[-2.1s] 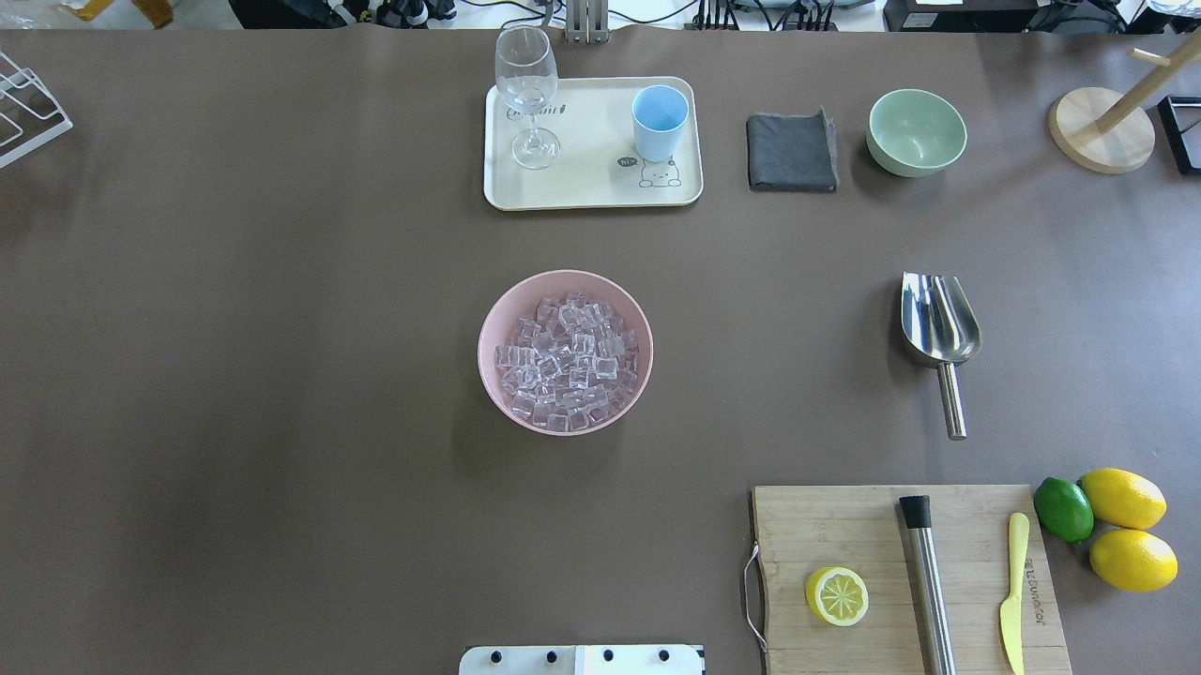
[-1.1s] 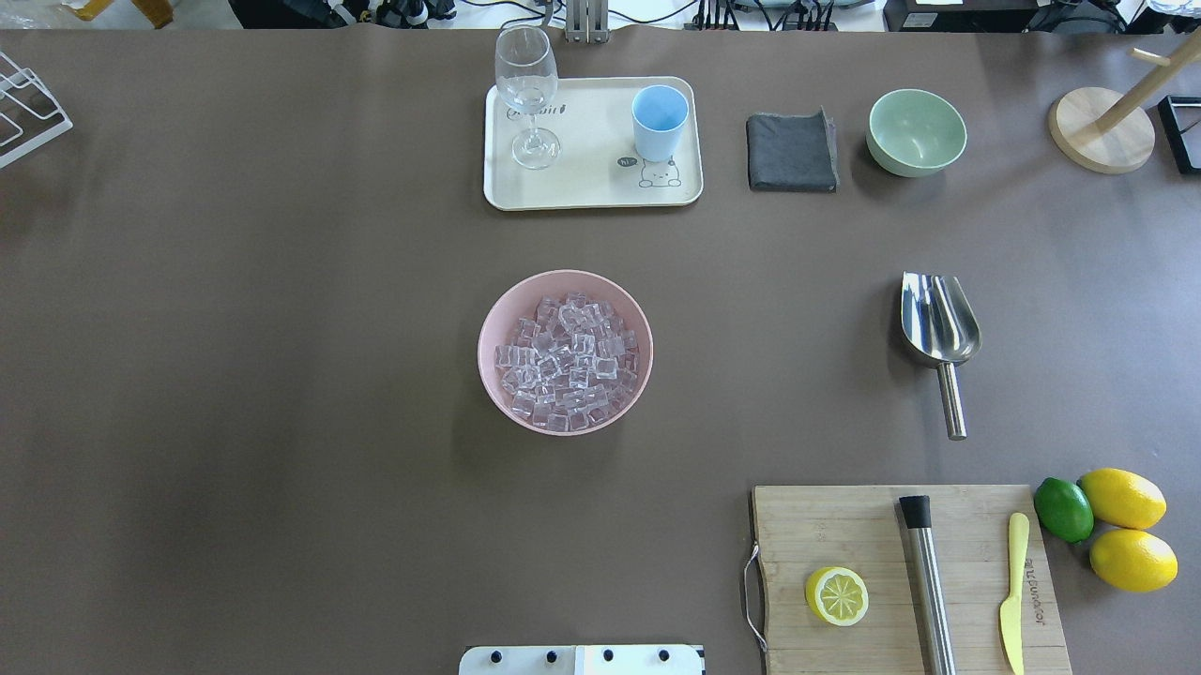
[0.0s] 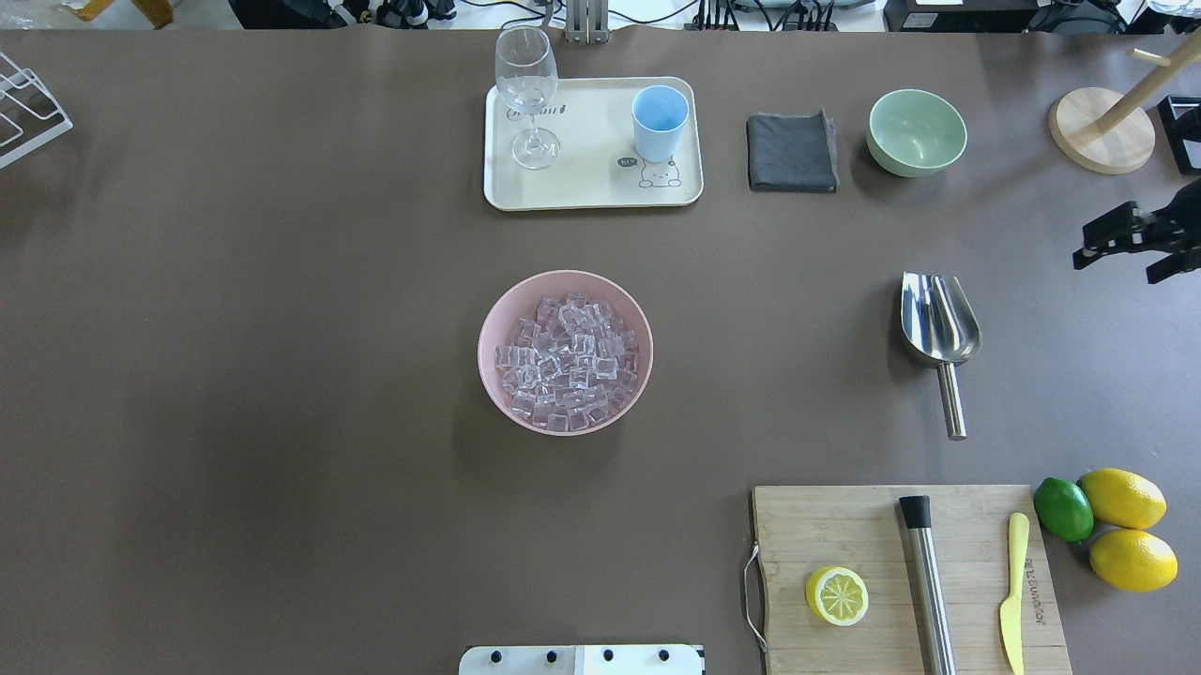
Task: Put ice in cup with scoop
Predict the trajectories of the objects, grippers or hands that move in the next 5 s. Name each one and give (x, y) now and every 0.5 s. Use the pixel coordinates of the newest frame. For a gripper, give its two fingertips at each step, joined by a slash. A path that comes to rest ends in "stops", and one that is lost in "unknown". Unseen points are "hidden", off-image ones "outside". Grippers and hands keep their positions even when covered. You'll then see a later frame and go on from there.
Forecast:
metal ice scoop: (942, 339) (942, 339) (942, 339) (942, 339) (942, 339) (947, 331) (935, 316) (914, 300) (894, 283) (863, 276) (824, 274)
left gripper: outside outside (210, 278)/(190, 248) (311, 309)/(285, 276) (372, 335)/(340, 283) (415, 349)/(389, 286) (440, 362)/(423, 295) (460, 376)/(451, 306) (480, 389)/(478, 316) (486, 395)/(485, 318) (488, 398)/(486, 317)
right gripper: (1077, 263)/(1150, 277) (989, 320)/(1063, 335) (931, 370)/(1007, 383) (916, 409)/(995, 416) (929, 421)/(969, 423) (942, 415)/(968, 416) (952, 401)/(976, 397) (960, 385)/(983, 374) (968, 369)/(991, 352) (956, 333)/(970, 309) (929, 296)/(933, 268)

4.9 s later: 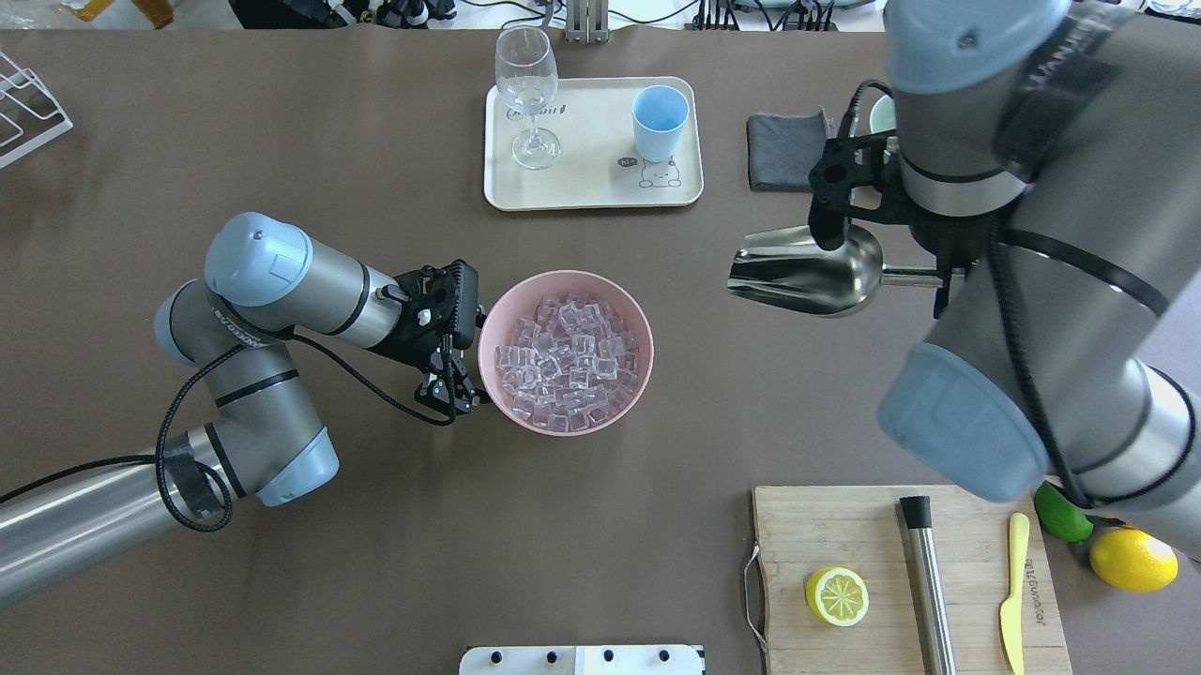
metal ice scoop: (837, 272) (773, 284) (714, 327) (695, 336) (688, 337) (687, 336) (684, 335) (667, 330) (656, 332) (638, 328) (620, 324)
right gripper: (942, 300)/(948, 272) (880, 282)/(875, 251) (825, 321)/(816, 293) (808, 324)/(799, 294) (804, 321)/(794, 291) (804, 318)/(795, 289) (801, 314)/(792, 286) (780, 310)/(772, 281) (770, 311)/(762, 283) (749, 310)/(742, 282) (729, 309)/(721, 280)

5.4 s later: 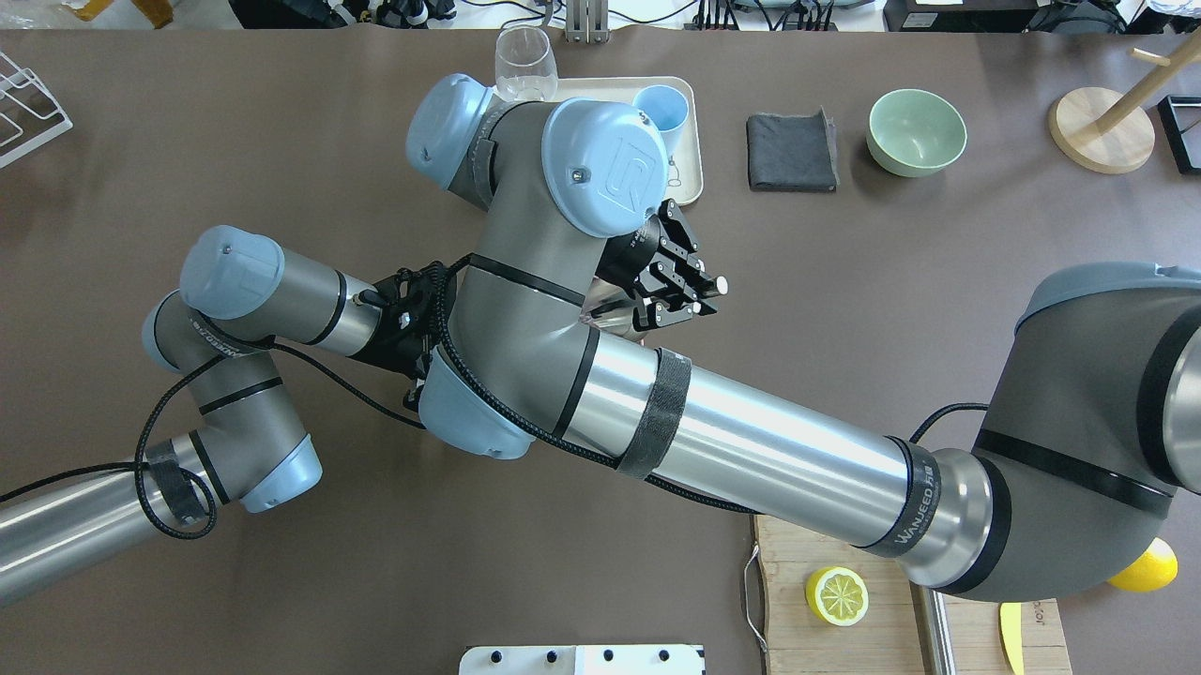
metal ice scoop: (604, 321) (594, 316) (588, 314) (586, 313) (588, 314) (589, 315) (585, 296) (582, 277) (579, 255) (610, 187) (700, 119)
left gripper: (477, 403)/(480, 328) (478, 403)/(479, 328) (481, 402)/(478, 328) (484, 394)/(478, 321) (483, 375)/(480, 302) (482, 355)/(482, 282) stops
right gripper: (711, 308)/(704, 279) (700, 315)/(695, 286) (692, 319)/(690, 293) (686, 324)/(686, 300) (680, 334)/(683, 311) (674, 345)/(679, 322) (658, 348)/(670, 327) (642, 351)/(660, 331) (627, 352)/(651, 333) (649, 294)/(675, 276) (739, 212)/(763, 198)

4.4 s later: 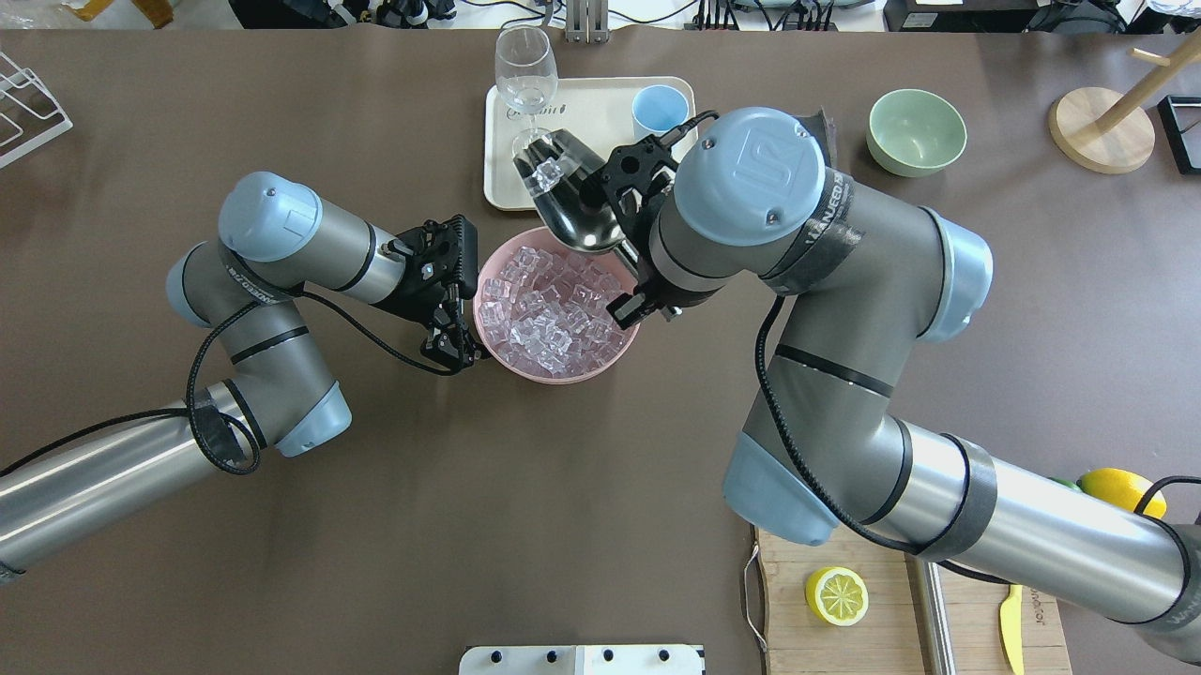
metal ice scoop: (585, 208) (679, 128) (753, 102) (746, 92) (728, 96) (713, 111) (703, 119) (697, 121) (705, 97) (760, 74) (826, 51)
left gripper: (488, 352)/(482, 281) (486, 352)/(481, 281) (454, 336)/(454, 268) (353, 302)/(347, 238) (211, 247)/(188, 197) outside outside outside outside outside outside
right gripper: (623, 319)/(649, 300) (721, 225)/(745, 210) (786, 186)/(809, 176) (778, 173)/(802, 163) (759, 174)/(783, 164) (739, 185)/(763, 176) (730, 187)/(752, 178) (726, 182)/(749, 172) (734, 145)/(756, 134) (791, 124)/(814, 113) (861, 109)/(885, 97)

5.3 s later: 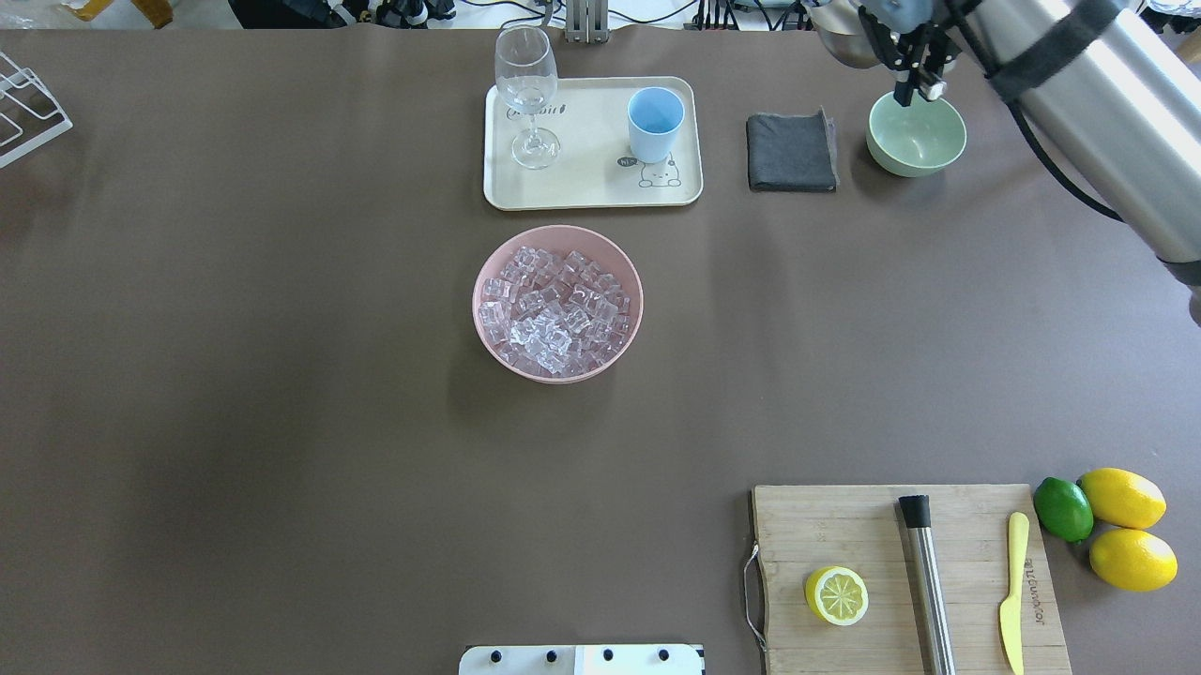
metal ice scoop: (865, 38) (955, 115) (979, 217) (961, 265) (937, 306) (920, 339) stops
right gripper: (903, 99)/(927, 88) (995, 194)/(1019, 182) (1008, 309)/(1032, 299) (987, 354)/(1011, 346) (962, 390)/(986, 382) (940, 417)/(967, 411) (930, 411)/(968, 412) (924, 367)/(1004, 369) outside outside outside

